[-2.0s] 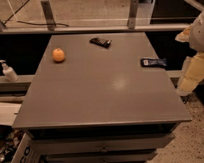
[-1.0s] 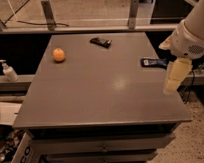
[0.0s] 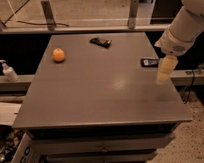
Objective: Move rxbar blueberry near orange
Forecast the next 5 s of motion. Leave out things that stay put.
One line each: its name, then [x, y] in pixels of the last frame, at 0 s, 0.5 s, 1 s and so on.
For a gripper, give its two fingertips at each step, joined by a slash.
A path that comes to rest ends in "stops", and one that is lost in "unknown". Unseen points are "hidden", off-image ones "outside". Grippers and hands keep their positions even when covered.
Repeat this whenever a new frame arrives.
dark blue rxbar blueberry: [154, 63] [154, 63] [154, 63] [154, 63] [154, 63] [154, 63] [154, 63] [153, 63] [152, 60] [149, 54] [142, 48]
robot gripper with yellow fingers: [160, 83]/[156, 45] [159, 78]/[155, 44] [157, 74]/[155, 42] [157, 73]/[155, 44] [157, 73]/[156, 45] [157, 74]/[155, 47] [156, 74]/[154, 51] [155, 73]/[154, 58] [155, 65]/[154, 56] [153, 57]/[152, 51] [146, 49]/[145, 45]

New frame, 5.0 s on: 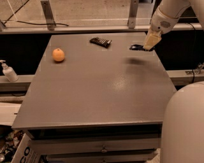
dark blue rxbar blueberry: [142, 48] [130, 48] [119, 50] [110, 53] [101, 56] [94, 54] [86, 54] [80, 57] [77, 59] stops
robot gripper with yellow fingers: [146, 49]/[145, 45] [133, 49]/[132, 45] [122, 50]/[121, 47] [113, 53]/[112, 49] [103, 55]/[102, 52] [96, 53]/[95, 50] [89, 53]/[88, 50] [83, 56]/[82, 52] [80, 58]/[80, 54] [79, 59]/[79, 55] [79, 60]/[79, 56]

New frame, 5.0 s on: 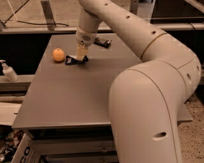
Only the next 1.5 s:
dark blue rxbar blueberry: [77, 60] [79, 57] [79, 56] [79, 55]
robot gripper with yellow fingers: [79, 60]/[79, 56] [80, 67]/[80, 51] [83, 68]/[83, 45] [86, 66]/[87, 41]

